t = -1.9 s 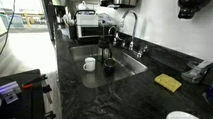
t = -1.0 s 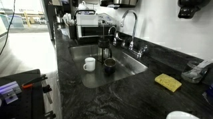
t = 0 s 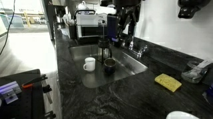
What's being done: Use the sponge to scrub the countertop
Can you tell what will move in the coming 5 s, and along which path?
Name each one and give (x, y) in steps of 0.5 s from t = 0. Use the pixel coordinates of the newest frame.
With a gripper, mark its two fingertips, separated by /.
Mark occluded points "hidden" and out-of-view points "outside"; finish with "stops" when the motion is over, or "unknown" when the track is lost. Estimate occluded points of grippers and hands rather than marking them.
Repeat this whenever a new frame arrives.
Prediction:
gripper: (118, 46)/(130, 36) (135, 56)/(149, 46) (149, 69)/(162, 59) (151, 76)/(164, 67) (150, 78)/(164, 69) (150, 82)/(164, 73) (149, 87)/(162, 77) (153, 86)/(165, 76) (157, 85)/(167, 77) (161, 83)/(165, 79) (162, 82)/(164, 81)

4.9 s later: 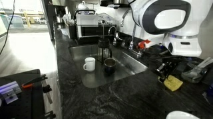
yellow sponge: (171, 83) (168, 85) (163, 85) (153, 84) (164, 97) (174, 103) (173, 93) (165, 82) (151, 80) (152, 91) (156, 90)
gripper: (162, 82)/(164, 81) (158, 85)/(160, 84) (154, 85)/(156, 84) (144, 83)/(145, 82) (149, 95)/(151, 94) (163, 102)/(165, 102) (164, 92)/(166, 91) (156, 82)/(158, 81) (143, 80)/(144, 79) (142, 90)/(144, 89) (147, 96)/(149, 94)

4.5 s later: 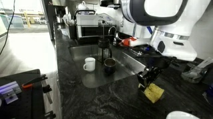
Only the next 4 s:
yellow sponge: (152, 92) (157, 90) (161, 88) (165, 85) (151, 79) (149, 80) stops
gripper: (142, 91)/(144, 90) (148, 96)/(150, 95) (159, 92)/(161, 91) (156, 85)/(157, 84) (143, 79)/(144, 78) (141, 80)/(143, 79) (138, 82)/(144, 79) (132, 83)/(145, 78) (135, 75)/(150, 70)

